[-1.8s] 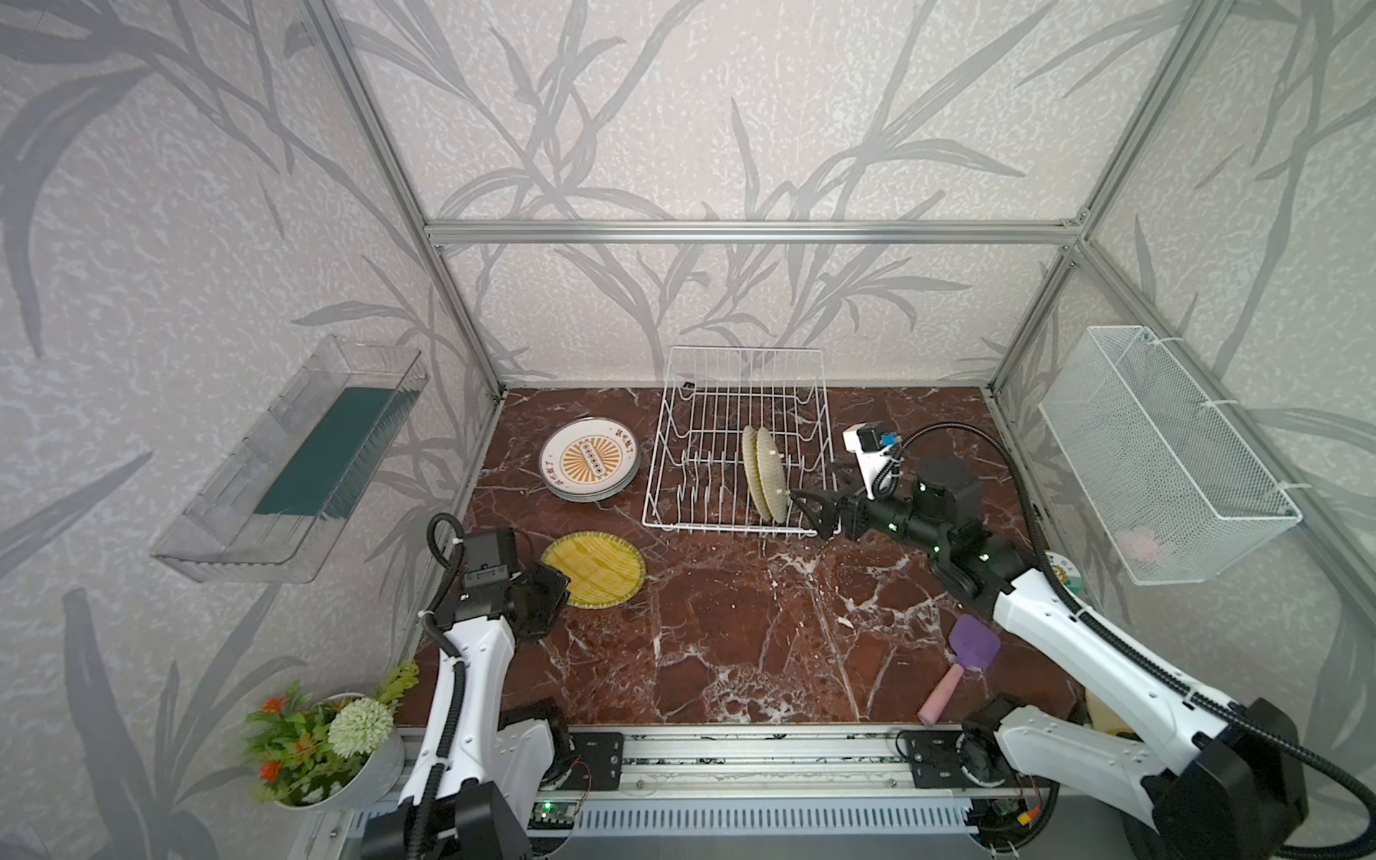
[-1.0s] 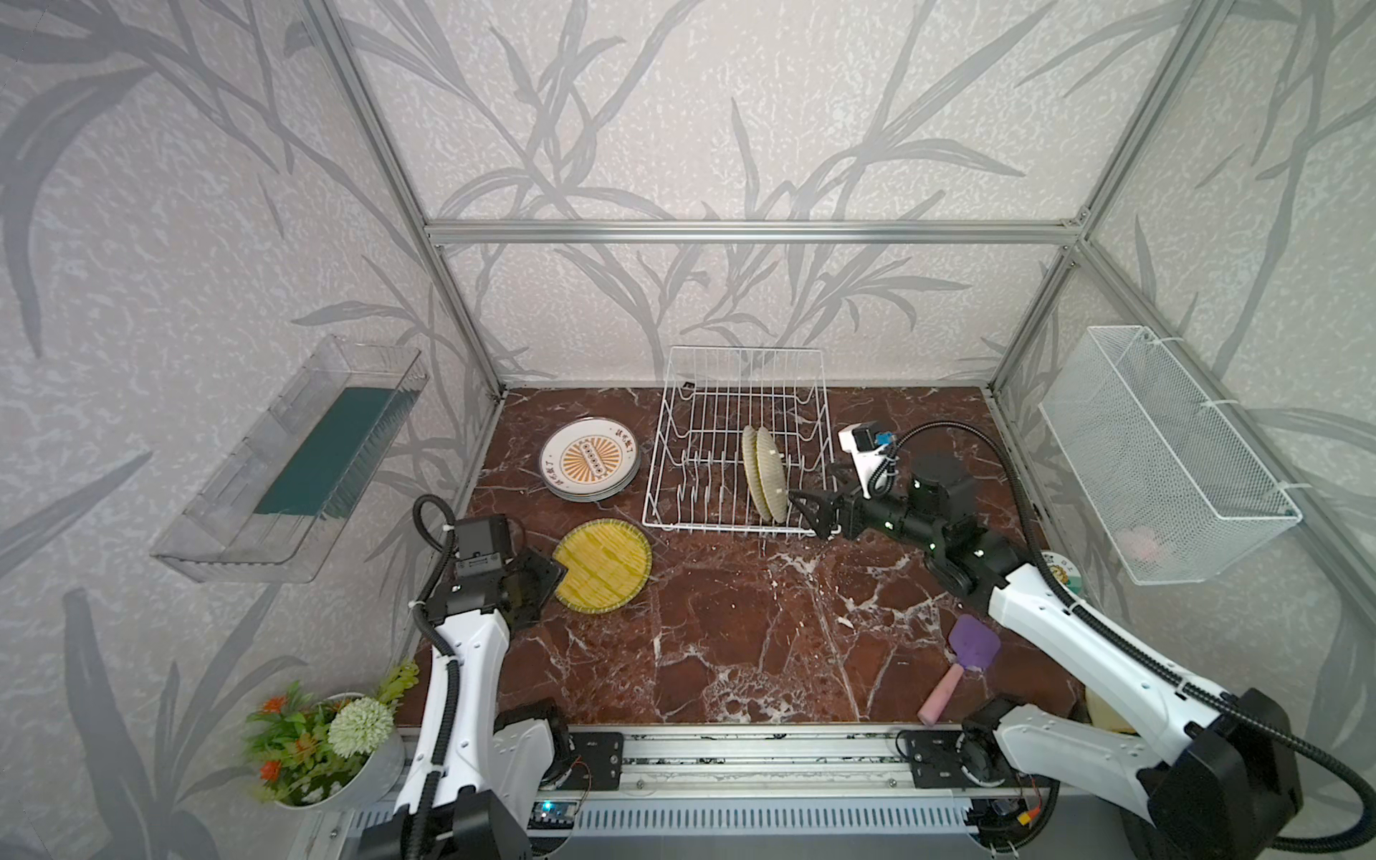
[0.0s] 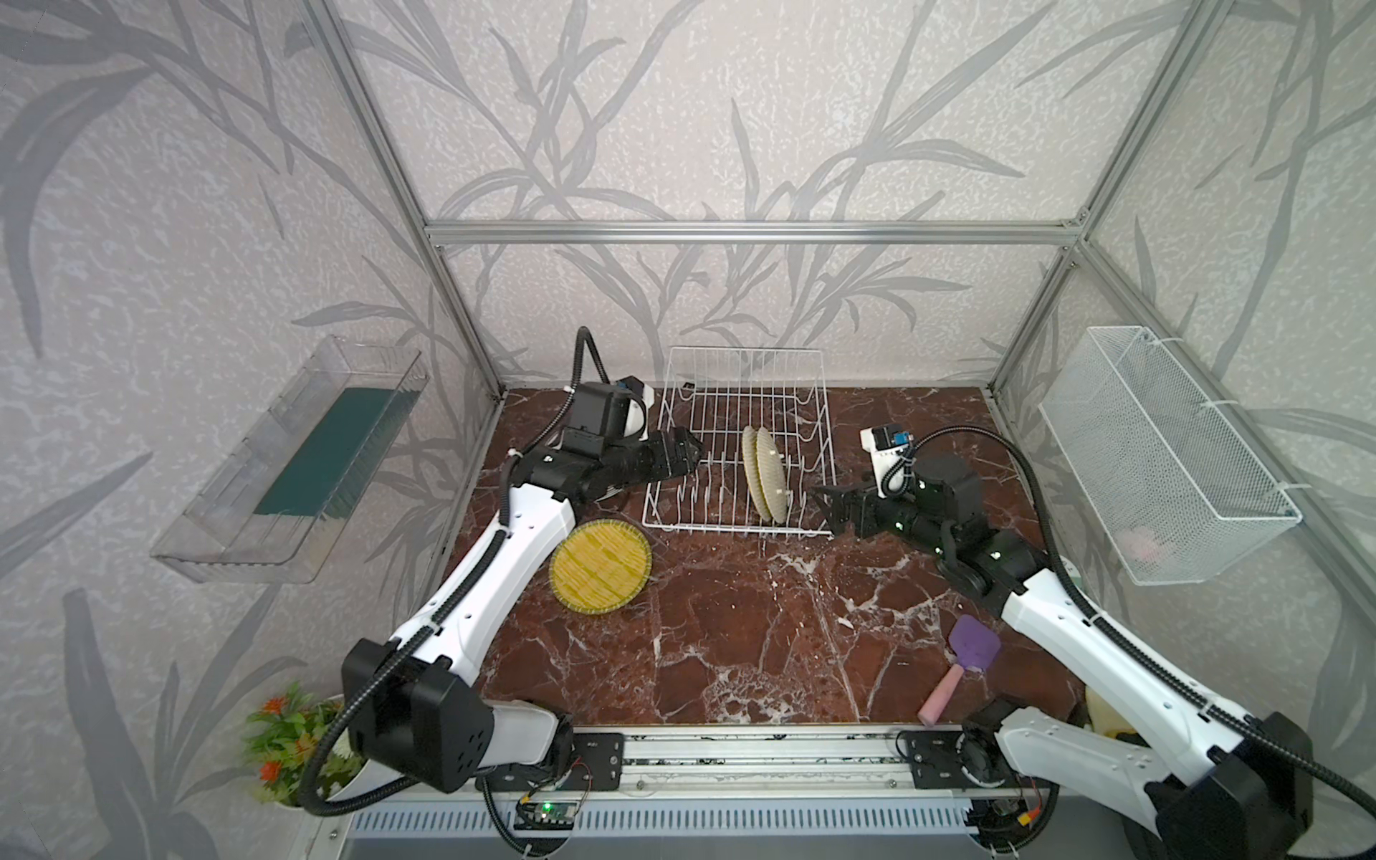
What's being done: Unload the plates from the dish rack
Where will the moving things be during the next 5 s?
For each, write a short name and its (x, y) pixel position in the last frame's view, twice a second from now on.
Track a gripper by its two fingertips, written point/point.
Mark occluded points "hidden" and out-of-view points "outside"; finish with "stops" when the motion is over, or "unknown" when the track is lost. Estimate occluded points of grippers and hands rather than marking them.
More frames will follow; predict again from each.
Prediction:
left gripper: (697, 439)/(701, 458) (734, 439)/(736, 456) (749, 443)/(751, 458) (753, 446)/(753, 461) (757, 451)/(754, 463) (762, 456)/(757, 465) (769, 460)/(764, 466) (774, 460)/(768, 464) (776, 453)/(770, 458) stops

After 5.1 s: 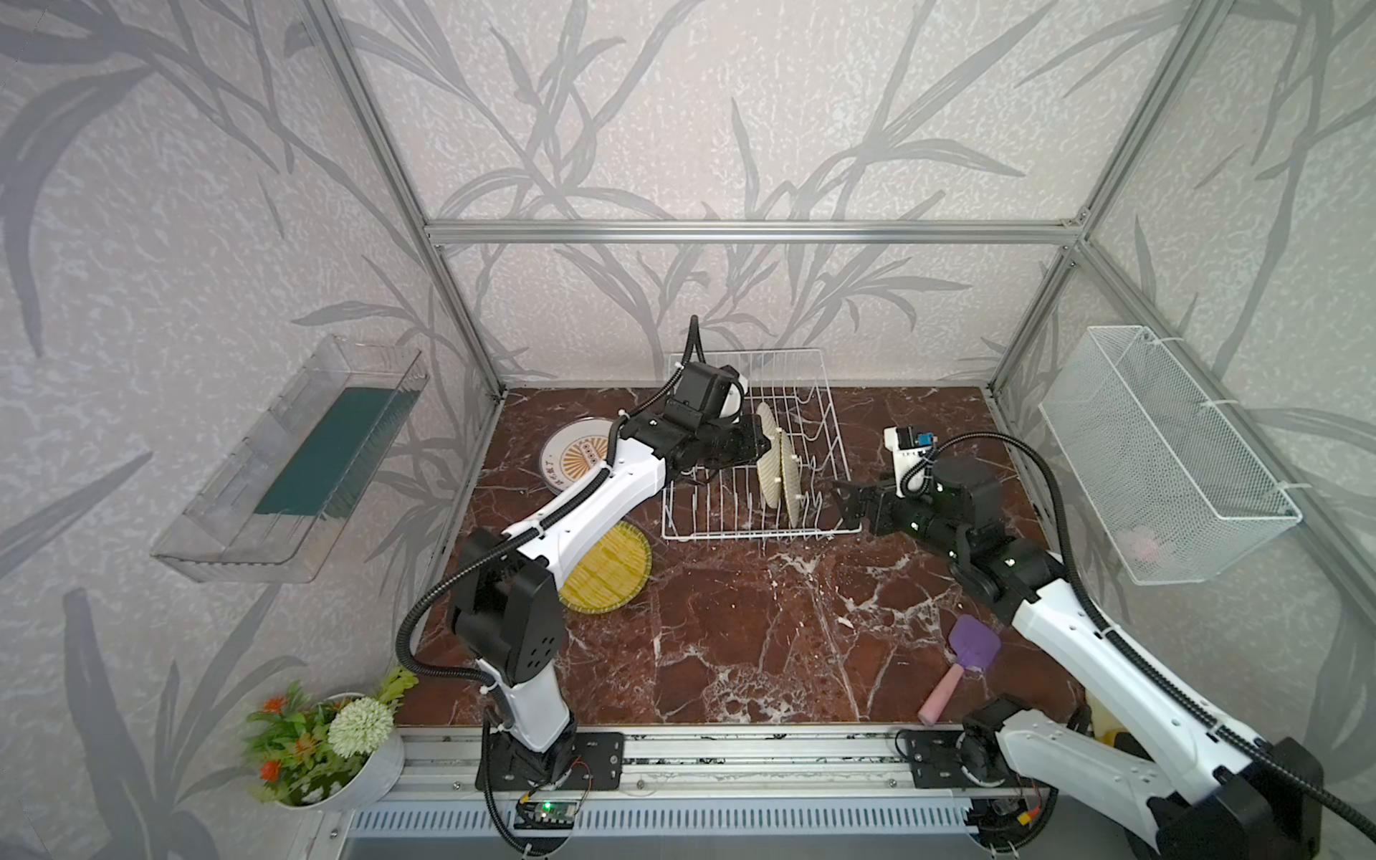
orange woven plate: (768, 456) (754, 444) (742, 418) (748, 421) (759, 432) (771, 445) (775, 447) (775, 449) (781, 449) (803, 442) (835, 428)
left gripper: (772, 445)/(765, 449) (758, 435)/(752, 439) (748, 418)/(742, 421) (745, 431)/(741, 435) (743, 452)/(743, 458) (749, 470)/(751, 476) (753, 474)/(755, 480) (753, 476)/(757, 484) (754, 463)/(765, 493) (748, 455)/(753, 497) (738, 465)/(719, 490)
right gripper: (832, 486)/(841, 514) (835, 482)/(844, 511) (842, 473)/(852, 504) (841, 451)/(853, 482) (839, 427)/(852, 456) (817, 422)/(830, 446) (811, 433)/(822, 452) (810, 439)/(816, 450) (816, 442)/(821, 448) (839, 436)/(842, 443) (872, 424)/(874, 430)

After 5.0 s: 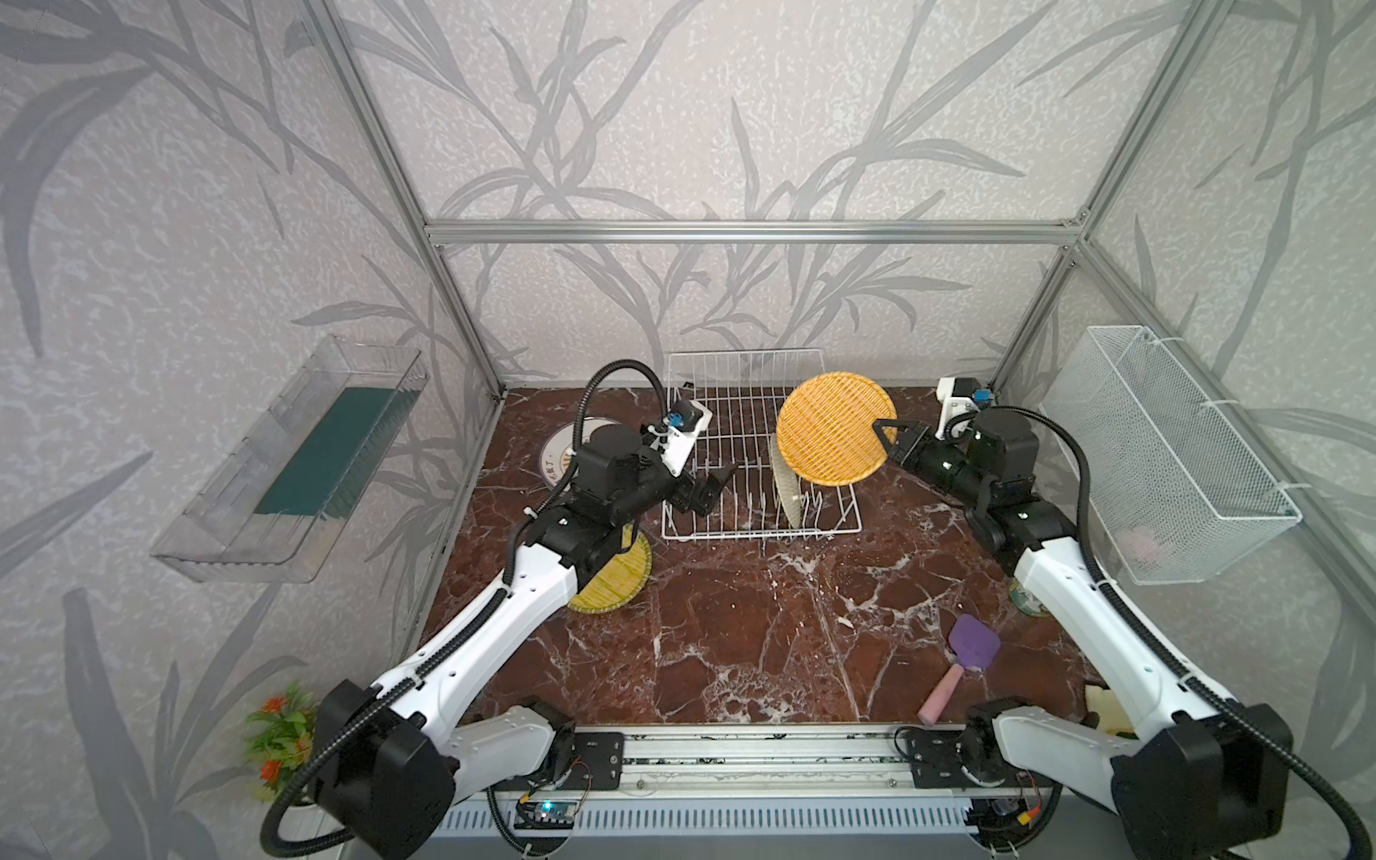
orange woven plate: (836, 428) (815, 436) (807, 434) (803, 438) (798, 449) (793, 446) (787, 446) (780, 446) (774, 442) (707, 437) (608, 478)
left gripper: (735, 467)/(716, 492) (770, 445)/(759, 460) (769, 440)/(759, 455) (769, 442)/(760, 457) (771, 449)/(761, 462) (768, 449)/(760, 459) (763, 446)/(758, 454) (756, 444)/(754, 448) (748, 441)/(746, 446) (686, 445)/(684, 452) (593, 497)/(594, 506)
right gripper: (873, 424)/(875, 430) (851, 426)/(854, 432) (841, 421)/(846, 427) (836, 424)/(841, 430) (831, 431)/(835, 438) (828, 429)/(830, 436) (822, 428)/(825, 436) (822, 428)/(827, 442) (830, 428)/(840, 453) (844, 449)/(856, 478) (840, 470)/(855, 498)

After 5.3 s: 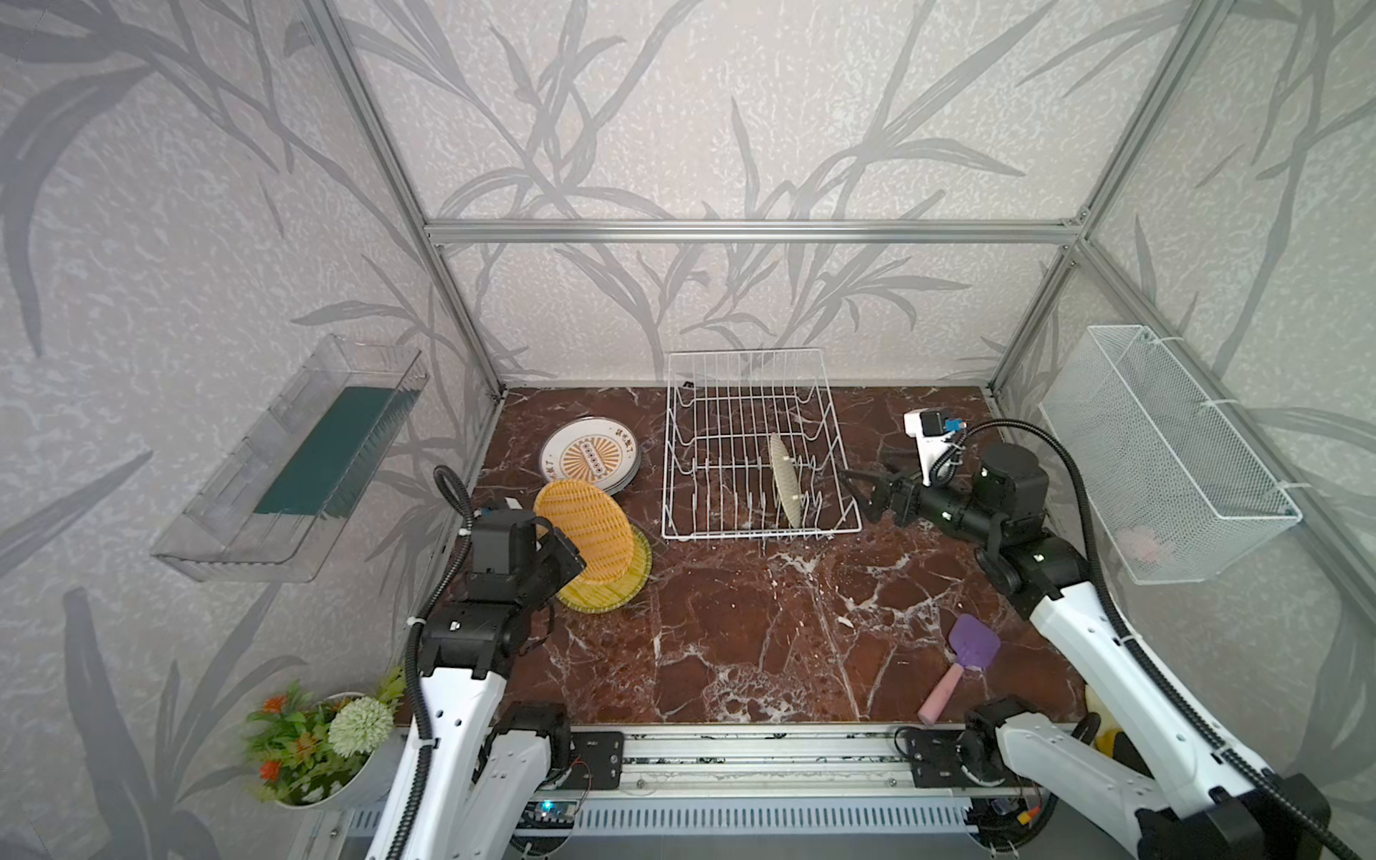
orange woven plate: (585, 531) (590, 537) (596, 544) (596, 550) (593, 557) (596, 563) stops
left gripper: (572, 550)/(574, 559) (578, 555)/(579, 563) (585, 559)/(585, 568) (587, 563)/(585, 572) (585, 568)/(583, 576) (589, 574)/(583, 585) (593, 565)/(576, 598) (596, 561)/(572, 604) (593, 557)/(559, 604) (598, 563)/(548, 621) (586, 562)/(538, 617)

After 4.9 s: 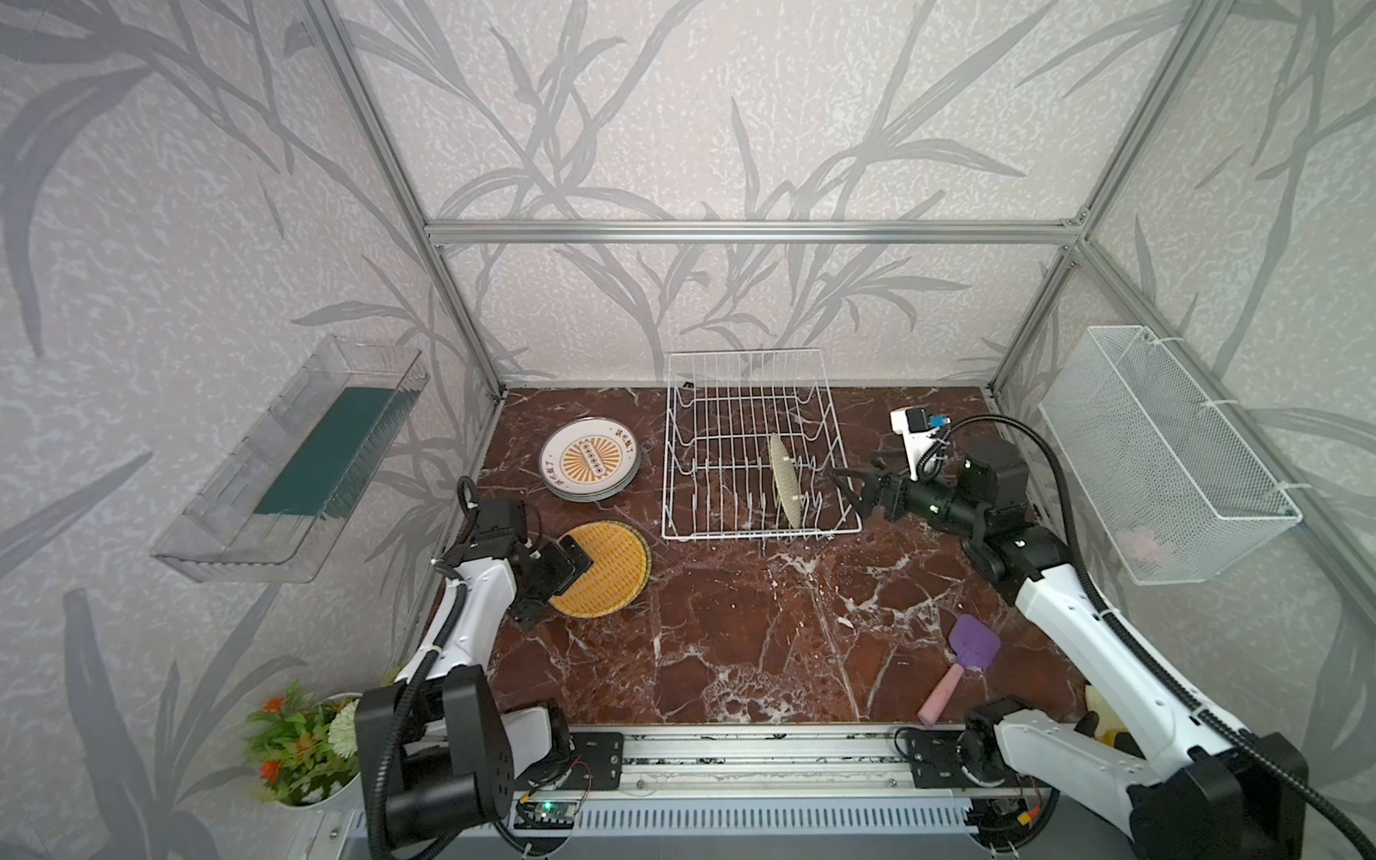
left gripper: (591, 561)/(540, 621) (565, 563)/(531, 600) (557, 569)/(527, 604) (558, 565)/(528, 601) (566, 529)/(550, 558) (678, 481)/(674, 502) (780, 456)/(777, 475) (790, 459)/(784, 477) stops
right gripper: (823, 471)/(839, 499) (823, 471)/(839, 499) (823, 471)/(839, 499) (823, 471)/(839, 499) (827, 472)/(842, 499) (840, 476)/(853, 504) (855, 481)/(866, 509) (865, 480)/(878, 512) stops

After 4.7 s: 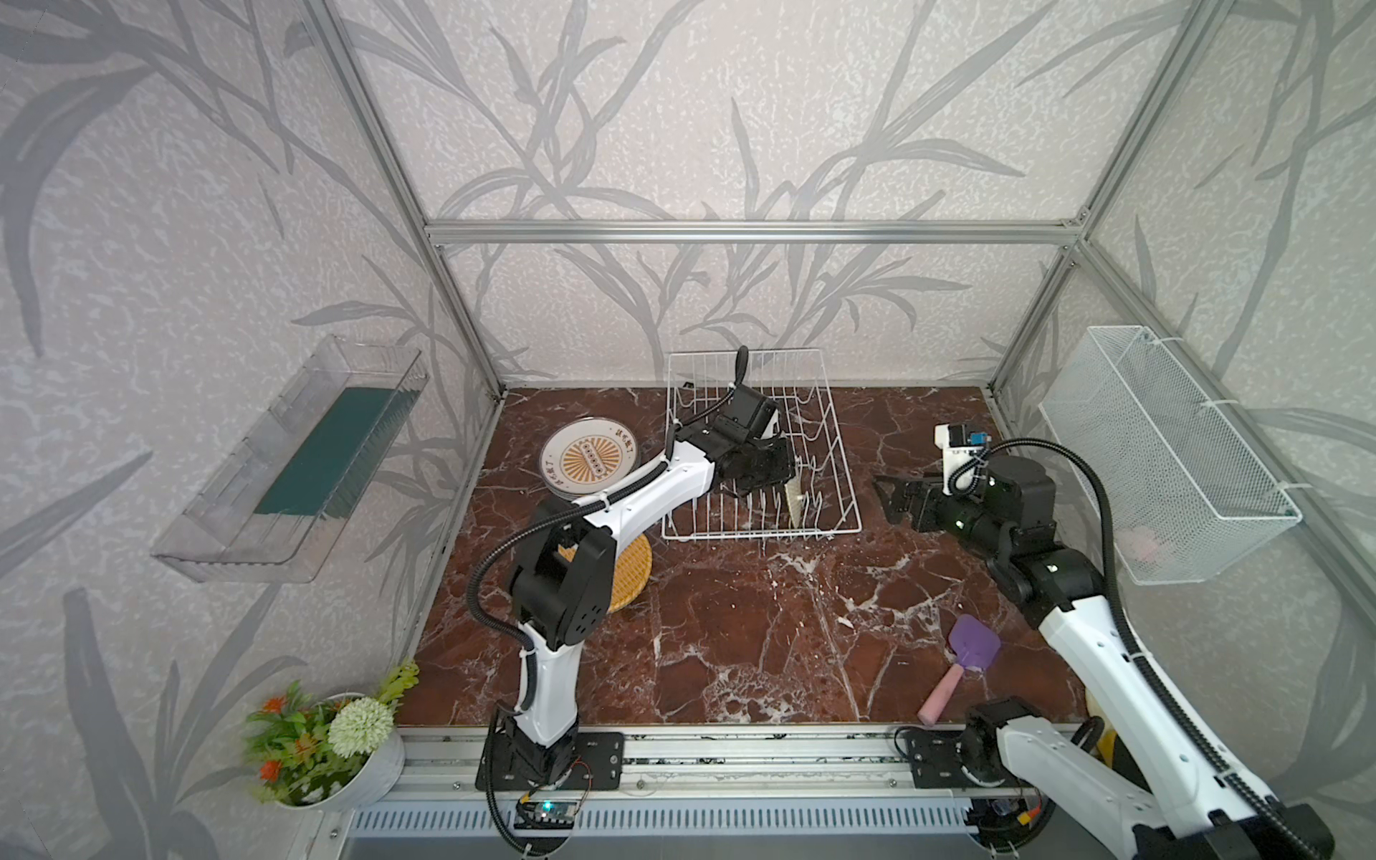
yellow woven plate: (789, 482) (789, 482) (789, 479) (789, 471) (781, 436) (773, 408) (780, 427) (784, 449) stops
left gripper: (793, 464)/(785, 473) (793, 464)/(785, 473) (791, 462)/(785, 471) (791, 454)/(785, 462) (787, 433)/(780, 439) (772, 425)/(770, 429) (762, 448)/(766, 454) (759, 472)/(762, 478) (760, 481)/(762, 487) (757, 479)/(763, 492) (750, 471)/(754, 492)
right gripper: (871, 479)/(886, 514) (871, 479)/(886, 514) (871, 479)/(886, 514) (871, 479)/(886, 514) (876, 471)/(888, 506) (875, 451)/(888, 485) (862, 430)/(877, 461) (835, 430)/(850, 457) (814, 442)/(825, 460) stops

